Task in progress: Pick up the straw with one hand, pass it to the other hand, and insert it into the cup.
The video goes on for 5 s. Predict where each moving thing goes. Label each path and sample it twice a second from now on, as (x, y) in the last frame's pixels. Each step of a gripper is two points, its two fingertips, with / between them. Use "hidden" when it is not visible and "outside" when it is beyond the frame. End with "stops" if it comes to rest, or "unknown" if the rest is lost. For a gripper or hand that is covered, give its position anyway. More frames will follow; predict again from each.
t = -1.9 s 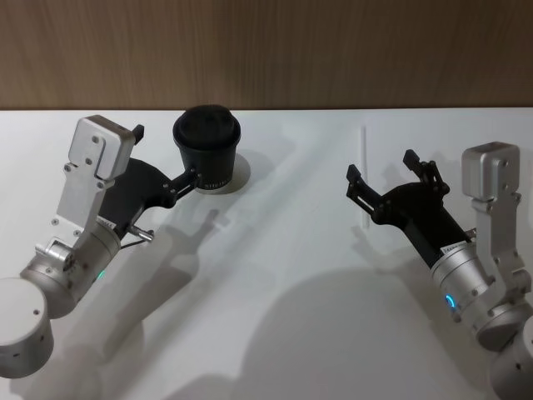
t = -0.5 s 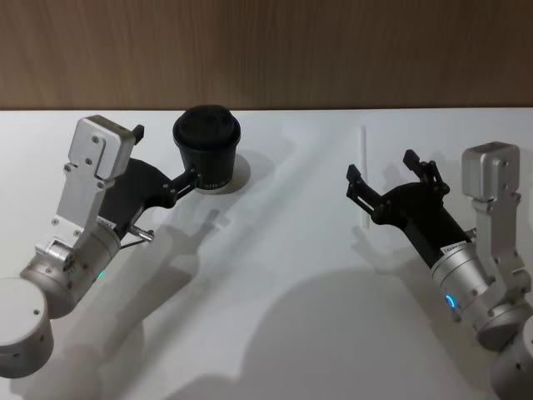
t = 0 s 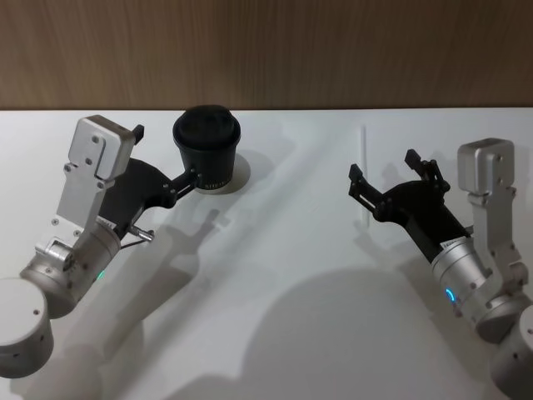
white straw: (364, 177) (364, 177) (364, 177) (364, 177) (364, 177) (364, 177) (364, 177) (364, 177) (355, 174) (352, 173) (346, 143)
robot's right gripper: (355, 168)/(410, 153) (354, 170)/(407, 154) (347, 178)/(398, 163) (344, 184)/(395, 170) (344, 194)/(393, 180) (346, 198)/(394, 185) (345, 203)/(393, 189) (353, 201)/(383, 192) (365, 199)/(374, 197) (369, 199)/(371, 199) (372, 179)/(374, 178)

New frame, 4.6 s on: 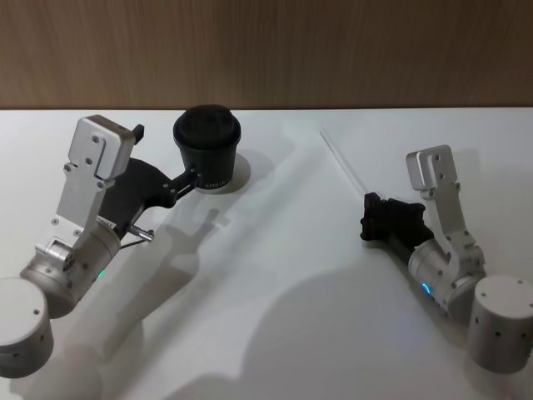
white straw: (351, 173) (345, 136) (338, 100) (323, 70) (299, 58) (289, 52) (287, 50) stops
robot's left gripper: (141, 128)/(197, 157) (141, 128)/(197, 157) (141, 128)/(197, 157) (141, 128)/(197, 157) (141, 128)/(197, 157) (142, 126)/(197, 155) (148, 99)/(204, 129) (164, 60)/(217, 88) (198, 23)/(245, 44) (224, 10)/(265, 21) (242, 9)/(278, 13)
robot's right gripper: (370, 197)/(371, 197) (373, 172)/(374, 172) (370, 138)/(372, 137) (355, 105)/(357, 104) (331, 90)/(333, 88) (322, 83)/(324, 80) (320, 79)/(322, 77) stops

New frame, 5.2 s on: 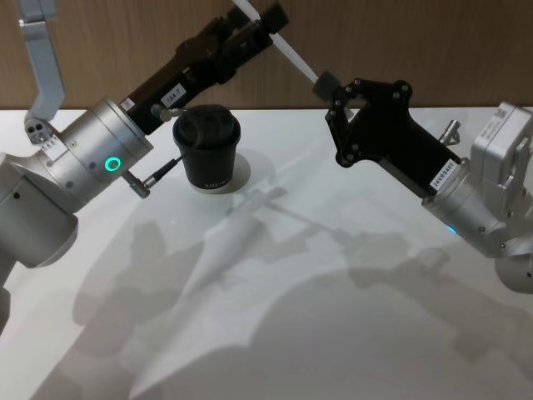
white straw: (285, 48) (285, 48) (283, 48) (279, 48) (276, 48) (251, 51) (231, 51) (212, 50) (195, 48) (185, 47) (183, 50)
robot's left gripper: (247, 7)/(282, 10) (259, 4)/(279, 5) (264, 7)/(269, 7) (264, 8)/(266, 8) (262, 9)/(264, 9) (248, 18)/(250, 19) (230, 22)/(232, 23) (212, 15)/(214, 17) (198, 13)/(200, 15) (188, 16)/(190, 17) (187, 23)/(190, 24)
robot's right gripper: (319, 78)/(321, 76) (319, 78)/(321, 76) (319, 78)/(321, 76) (313, 81)/(323, 70) (298, 94)/(332, 53) (290, 106)/(342, 44) stops

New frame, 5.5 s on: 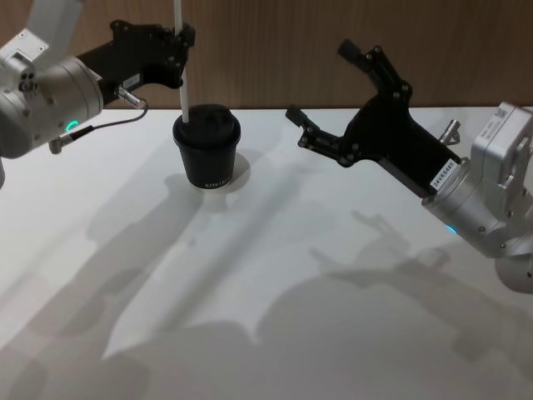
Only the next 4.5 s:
white straw: (182, 55) (182, 60) (184, 74) (186, 100) (187, 123) stops
robot's left gripper: (187, 30)/(190, 32) (188, 34)/(191, 35) (187, 32)/(196, 39) (178, 24)/(210, 45) (171, 22)/(222, 56) (181, 26)/(230, 67) (184, 25)/(233, 67) (185, 23)/(235, 64) (185, 35)/(234, 76) (181, 40)/(231, 80)
robot's right gripper: (290, 106)/(343, 44) (290, 106)/(342, 44) (290, 106)/(342, 44) (290, 106)/(343, 44) (290, 91)/(344, 30) (284, 26)/outside (272, 11)/outside (261, 24)/(317, 2) (255, 44)/(309, 25) (252, 54)/(306, 34)

